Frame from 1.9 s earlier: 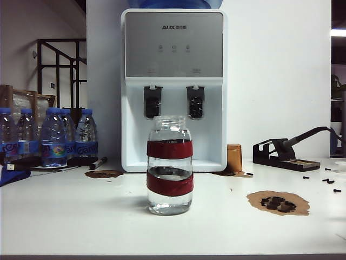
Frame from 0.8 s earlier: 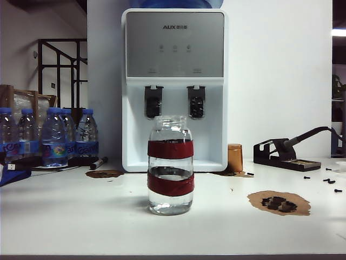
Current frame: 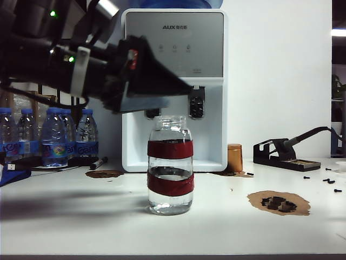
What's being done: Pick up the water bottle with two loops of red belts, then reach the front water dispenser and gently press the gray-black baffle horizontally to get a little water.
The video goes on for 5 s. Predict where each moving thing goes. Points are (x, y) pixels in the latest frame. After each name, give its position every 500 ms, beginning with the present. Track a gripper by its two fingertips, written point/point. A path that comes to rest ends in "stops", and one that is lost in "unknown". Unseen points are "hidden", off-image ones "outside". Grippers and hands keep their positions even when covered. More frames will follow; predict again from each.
clear bottle with two red bands: (170, 165) (169, 164) (168, 164) (160, 137) (157, 133) (151, 133) (152, 132) (154, 130) stops
robot's left gripper: (168, 103)/(190, 89) (172, 128)/(198, 127) (170, 168)/(189, 176) (156, 138)/(179, 143) (153, 138)/(178, 142) (143, 136)/(166, 139) (145, 136)/(167, 138) (148, 132)/(170, 134) stops

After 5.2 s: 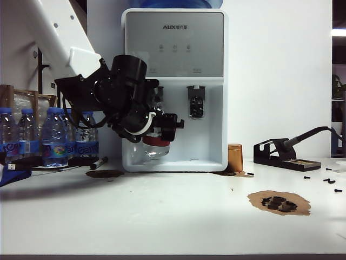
clear bottle with two red bands: (156, 128) (175, 115) (192, 118) (180, 150) (171, 157) (175, 161) stops
robot's left gripper: (149, 133)/(171, 134) (164, 119)/(188, 121) (182, 125)/(210, 127) (174, 156)/(205, 159) (165, 161)/(196, 165) (168, 167)/(199, 172) (169, 168)/(200, 172) (164, 163)/(209, 170) (161, 173)/(204, 182) (135, 177)/(176, 196) (51, 94)/(55, 95)

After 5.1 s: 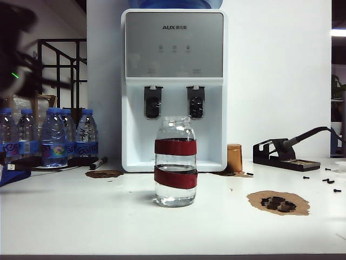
robot's left gripper: (28, 75)/(31, 76) outside outside outside outside outside stops

